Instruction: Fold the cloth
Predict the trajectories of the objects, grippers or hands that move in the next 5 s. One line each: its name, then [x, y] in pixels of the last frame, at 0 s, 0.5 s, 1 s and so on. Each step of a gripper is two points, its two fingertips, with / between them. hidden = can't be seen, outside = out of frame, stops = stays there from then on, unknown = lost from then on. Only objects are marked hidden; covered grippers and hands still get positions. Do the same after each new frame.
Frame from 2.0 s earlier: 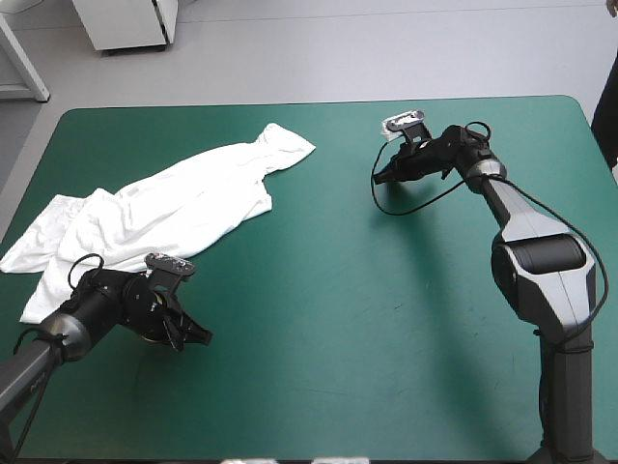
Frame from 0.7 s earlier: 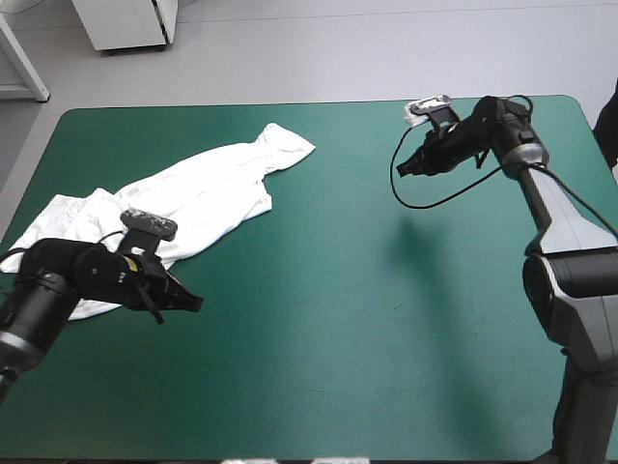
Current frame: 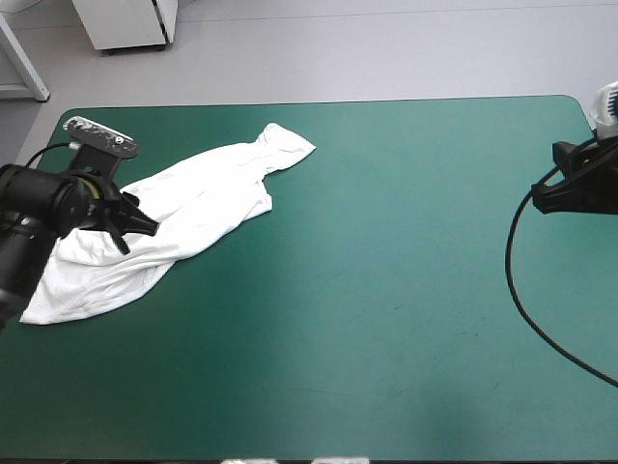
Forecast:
white t-shirt: [153, 220] [153, 220] [153, 220] [173, 223] [260, 238] [326, 272] stops
left gripper: [138, 200]/[130, 218] [149, 167]/[149, 185] [153, 211]/[175, 213] [192, 215]/[197, 217] [293, 237]/[297, 240] [358, 280]/[363, 284] [353, 276]/[370, 284] [280, 208]/[263, 235] [204, 255]/[185, 289] [196, 281]/[194, 309] [203, 293]/[217, 310]
right gripper: [554, 146]/[558, 179] [541, 158]/[547, 190] [491, 162]/[513, 200] [488, 162]/[511, 200] [483, 162]/[507, 200] [477, 163]/[503, 202] [474, 164]/[502, 203] [477, 168]/[506, 205] [490, 167]/[515, 204] [500, 164]/[522, 202] [499, 173]/[518, 209]

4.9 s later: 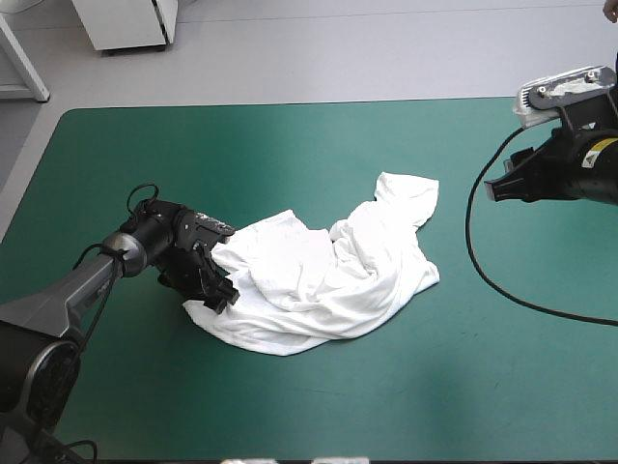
white t-shirt: [326, 274] [326, 274] [326, 274] [326, 274] [326, 273] [318, 258] [312, 244] [313, 246] [317, 264] [323, 294] [327, 295]
left gripper: [204, 292]/[219, 312] [201, 296]/[207, 302] [201, 297]/[205, 301] [201, 297]/[205, 301] [202, 295]/[206, 299] [191, 245]/[191, 250] [180, 198]/[177, 204] outside outside [135, 151]/[133, 160] [188, 171]/[189, 177]
right gripper: [508, 162]/[528, 200] [457, 220]/[471, 250] [431, 265]/[449, 272] [423, 283]/[434, 281] [423, 283]/[427, 282] [434, 225]/[437, 228] [481, 142]/[482, 150] [566, 75]/[565, 88] [541, 84]/[540, 97] [441, 145]/[442, 154] [413, 172]/[416, 176]

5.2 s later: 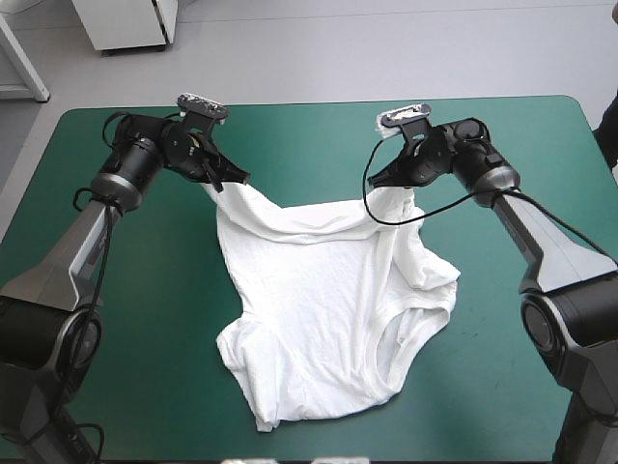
white t-shirt: [328, 295] [328, 293] [328, 293] [328, 293] [328, 292] [327, 290] [326, 290] [326, 290] [326, 290] [322, 289] [314, 235]
left gripper: [210, 180]/[212, 184] [231, 169]/[225, 192] [224, 203]/[207, 235] [231, 296]/[213, 328] [235, 315]/[225, 337] [233, 329]/[235, 336] [233, 331]/[237, 335] [233, 331]/[237, 334] [233, 331]/[237, 334] [230, 321]/[234, 325] [214, 227]/[211, 232]
right gripper: [403, 183]/[407, 186] [389, 154]/[400, 178] [449, 156]/[461, 188] [482, 211]/[497, 248] [484, 227]/[499, 263] [482, 233]/[497, 269] [451, 256]/[459, 285] [444, 289]/[470, 287] [442, 294]/[455, 292] [426, 295]/[431, 295] [434, 188]/[435, 195]

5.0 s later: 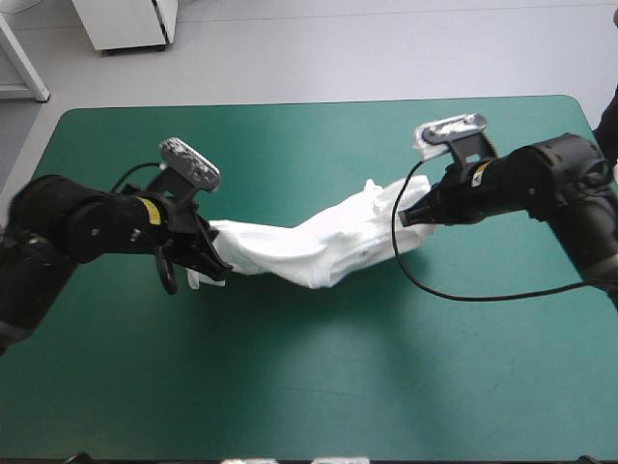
white t-shirt: [314, 237] [304, 193] [351, 234] [369, 290] [359, 294] [356, 287] [354, 279] stops
left gripper: [217, 231]/[214, 236] [114, 98]/[115, 107] [120, 146]/[123, 155] [194, 195]/[196, 204] [237, 200]/[235, 206] [254, 163]/[253, 169] [251, 160]/[250, 166] [256, 175]/[252, 187] [252, 168]/[236, 197] [229, 235]/[211, 269] [236, 320]/[218, 352]
right gripper: [432, 192]/[434, 199] [494, 51]/[492, 64] [598, 26]/[596, 38] [527, 51]/[523, 63] [433, 101]/[434, 107] [424, 129]/[427, 133] [417, 149]/[424, 153] [416, 148]/[428, 160] [443, 116]/[453, 144] [446, 162]/[462, 196] [454, 233]/[475, 270]

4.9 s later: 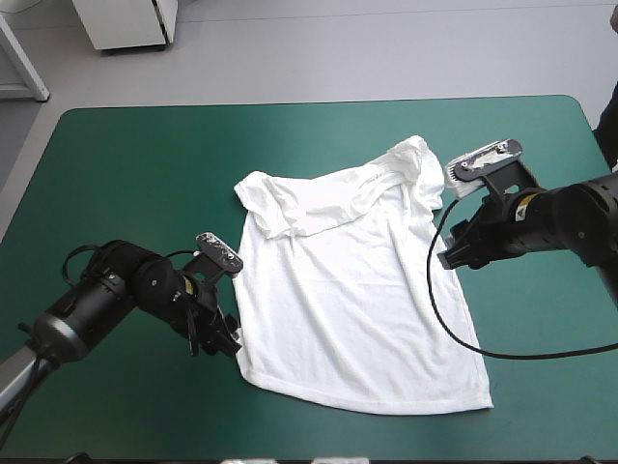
white t-shirt: [354, 281] [354, 281] [354, 279] [354, 279] [352, 278] [347, 273] [333, 250] [304, 212] [299, 181] [310, 154] [315, 89]
left gripper: [233, 319]/[214, 352] [262, 327]/[250, 353] [241, 337]/[244, 341] [241, 337]/[244, 341] [241, 337]/[244, 341] [244, 321]/[244, 326] [223, 255]/[222, 261] [170, 148]/[170, 156] outside outside outside
right gripper: [453, 230]/[474, 267] [465, 266]/[485, 302] [477, 364]/[496, 402] [472, 368]/[484, 399] [462, 388]/[467, 399] [450, 371]/[454, 375] [473, 277]/[476, 283] [508, 142]/[508, 151] outside outside outside

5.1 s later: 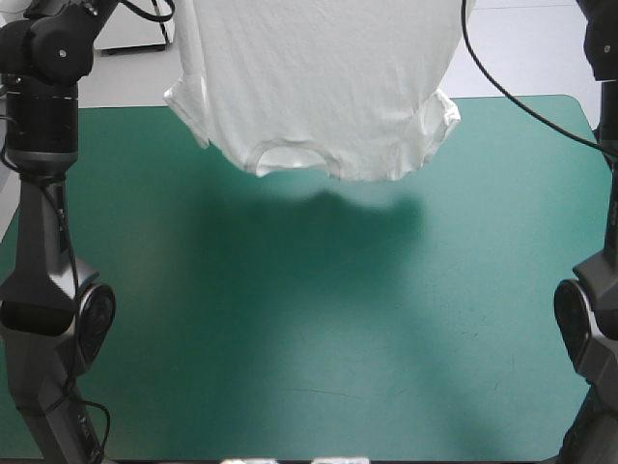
white t-shirt: [315, 72] [322, 78] [327, 138] [334, 205] [336, 251] [336, 272] [337, 279] stops
left gripper: outside outside [235, 127]/[236, 132] [233, 265]/[237, 269] [220, 345]/[224, 349] [210, 383]/[216, 388] [208, 389]/[220, 398] [212, 341]/[221, 356] [219, 262]/[218, 284] [231, 215]/[224, 240] [243, 223]/[238, 246]
right gripper: outside outside [460, 123]/[461, 128] [459, 274]/[462, 279] [469, 355]/[472, 359] [471, 391]/[475, 397] [468, 395]/[473, 412] [460, 344]/[467, 368] [448, 261]/[458, 289] [438, 199]/[449, 230] [433, 187]/[443, 218]

